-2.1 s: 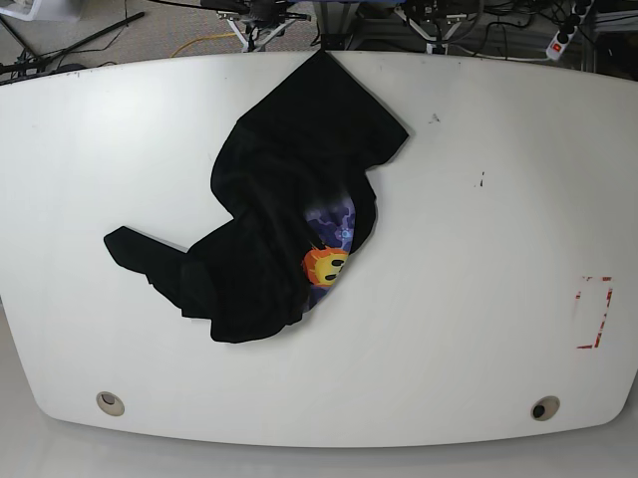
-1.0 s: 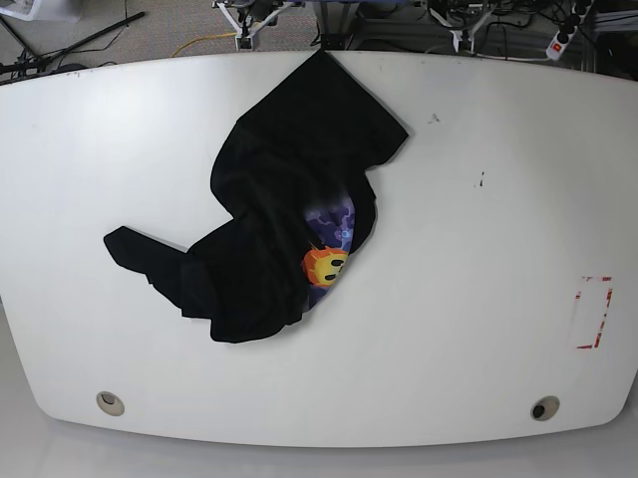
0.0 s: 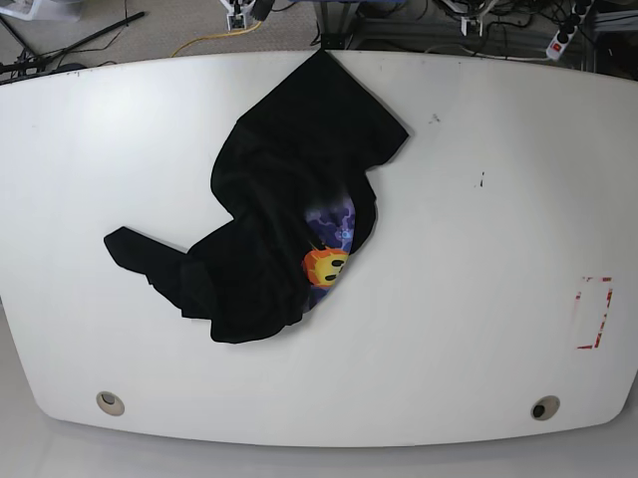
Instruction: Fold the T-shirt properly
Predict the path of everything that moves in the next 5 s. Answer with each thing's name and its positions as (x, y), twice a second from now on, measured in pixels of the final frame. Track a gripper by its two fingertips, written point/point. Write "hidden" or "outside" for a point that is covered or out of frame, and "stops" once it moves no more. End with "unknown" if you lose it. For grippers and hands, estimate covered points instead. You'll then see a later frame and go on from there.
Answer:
robot's left gripper: (471, 8)/(454, 7) (485, 2)/outside (503, 2)/outside (529, 29)/(506, 26) (533, 62)/(510, 59) (533, 90)/(498, 86) (536, 124)/(495, 120) (507, 144)/(466, 139) (453, 131)/(412, 118) (454, 138)/(413, 124) (455, 138)/(414, 123)
robot's right gripper: (263, 2)/(262, 2) outside outside outside (201, 64)/(199, 64) (214, 140)/(192, 141) (236, 174)/(211, 178) (227, 189)/(186, 192) (221, 181)/(182, 184) (236, 171)/(200, 171) (276, 171)/(241, 173)

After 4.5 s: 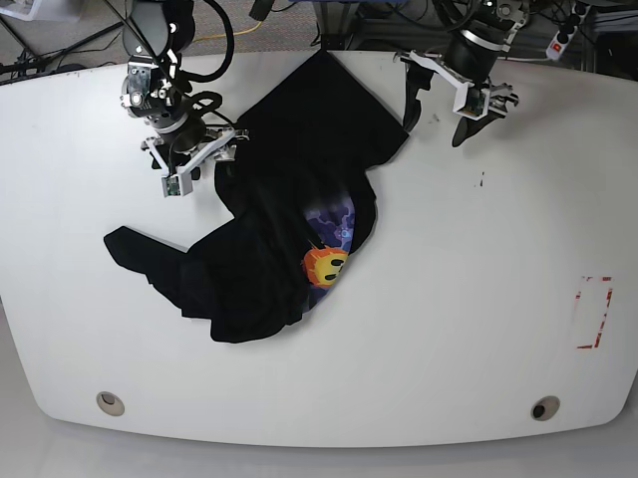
black printed T-shirt: (277, 207) (277, 207) (277, 207) (277, 207) (277, 207) (277, 207) (277, 207) (274, 208) (257, 225) (238, 266) (229, 295)
robot's left gripper: (454, 138)/(413, 124) (455, 138)/(414, 123) (457, 138)/(417, 124) (457, 139)/(417, 124) (458, 142)/(418, 128) (458, 142)/(418, 128) (458, 142)/(418, 128) (457, 158)/(417, 144) (426, 172)/(387, 155) (394, 158)/(358, 134) (388, 178)/(353, 154)
robot's right gripper: (236, 171)/(200, 171) (276, 171)/(241, 173) (254, 176)/(250, 177) (246, 184)/(222, 184) (240, 188)/(219, 187) (237, 195)/(224, 193) (230, 200)/(229, 200) (219, 211)/(218, 211) (201, 270)/(199, 270) (194, 379)/(192, 380) (190, 459)/(188, 460)

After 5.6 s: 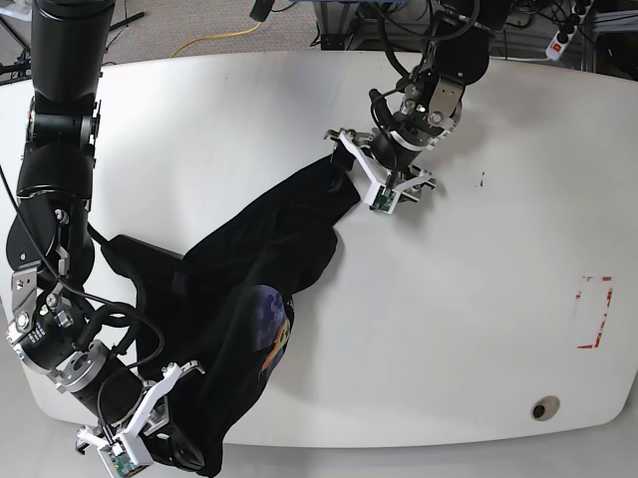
black printed T-shirt: (226, 300) (226, 300) (222, 300) (234, 313) (278, 341) (297, 352) (291, 344) (284, 337) (302, 295) (308, 264) (316, 242)
robot's left gripper: (370, 208)/(335, 192) (346, 212)/(312, 196) (324, 208)/(323, 207) (390, 245)/(389, 244) (486, 316)/(485, 316) (588, 429)/(587, 429) (597, 428)/(596, 428) (545, 332)/(544, 331) (524, 258)/(522, 257) (517, 196)/(516, 195) (542, 155)/(540, 155)
robot's right gripper: (192, 463)/(191, 464) (192, 463)/(190, 464) (190, 462)/(189, 463) outside outside outside outside (91, 435)/(90, 435) (98, 335)/(96, 335) (103, 258)/(102, 257) (108, 192)/(108, 191)

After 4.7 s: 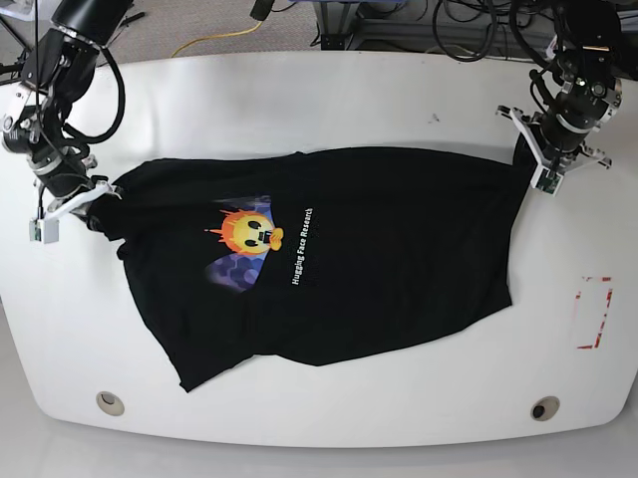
black printed T-shirt: (310, 253) (319, 234) (329, 215) (336, 208) (332, 211) (336, 208) stops
robot's left gripper: (533, 177)/(532, 177) (539, 142)/(538, 141) (556, 132)/(554, 131) (557, 154)/(520, 133) (590, 192)/(552, 180) (587, 181)/(550, 165) (594, 173)/(558, 159) (594, 173)/(558, 159) (598, 174)/(562, 161) (599, 179)/(563, 166) (601, 205)/(562, 193)
robot's right gripper: (104, 232)/(103, 232) (112, 175)/(111, 175) (120, 154)/(114, 151) (137, 165)/(95, 150) (131, 198)/(89, 183) (142, 258)/(109, 236) (166, 284)/(137, 264) (190, 292)/(162, 273) (189, 287)/(171, 274) (185, 271)/(164, 261) (173, 257)/(167, 254)

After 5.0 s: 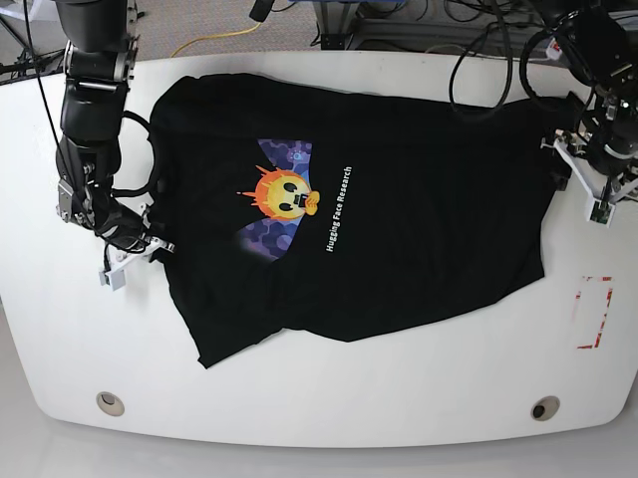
black printed T-shirt: (338, 207) (339, 207) (339, 207) (340, 207) (342, 206) (342, 206) (342, 206) (343, 206) (343, 206) (352, 204) (353, 229)
robot's left gripper: (601, 205)/(562, 193) (608, 233)/(558, 246) (568, 245)/(527, 263) (536, 256)/(513, 265) (533, 256)/(517, 263) (542, 253)/(518, 262) (547, 249)/(530, 263) (540, 259)/(524, 274) (536, 261)/(534, 264) (546, 269)/(544, 270) (555, 309)/(554, 309)
robot's right gripper: (173, 257)/(167, 254) (187, 255)/(186, 255) (188, 255)/(186, 255) (188, 255)/(186, 255) (187, 255)/(186, 255) (188, 255)/(186, 255) (188, 255)/(186, 255) (188, 255)/(186, 255) (188, 255)/(186, 255) (182, 259)/(181, 258) (165, 294)/(164, 294)

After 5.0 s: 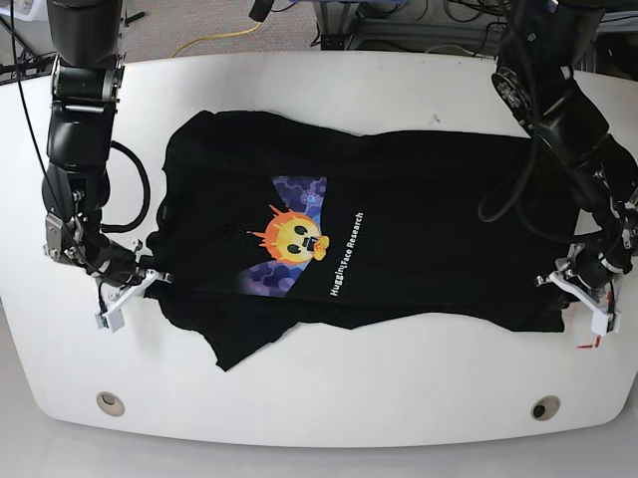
black printed T-shirt: (353, 229) (364, 332) (364, 371) (346, 314) (329, 257) (331, 199) (327, 168) (327, 168) (327, 170) (327, 173) (325, 186)
robot's left gripper: (555, 309)/(554, 309) (572, 381)/(570, 381) outside (613, 405)/(611, 405) (570, 271)/(568, 270) (581, 193)/(579, 193) (590, 168)/(571, 162) (616, 160)/(585, 153) (608, 152)/(588, 148) (551, 179)/(532, 171) (547, 203)/(529, 196)
robot's right gripper: (165, 294)/(164, 294) (126, 392)/(125, 391) outside (88, 416)/(86, 416) (105, 262)/(103, 262) (127, 168)/(125, 169) (132, 137)/(117, 140) (158, 175)/(119, 185) (242, 212)/(219, 221) (244, 224)/(231, 226) (209, 250)/(198, 250)

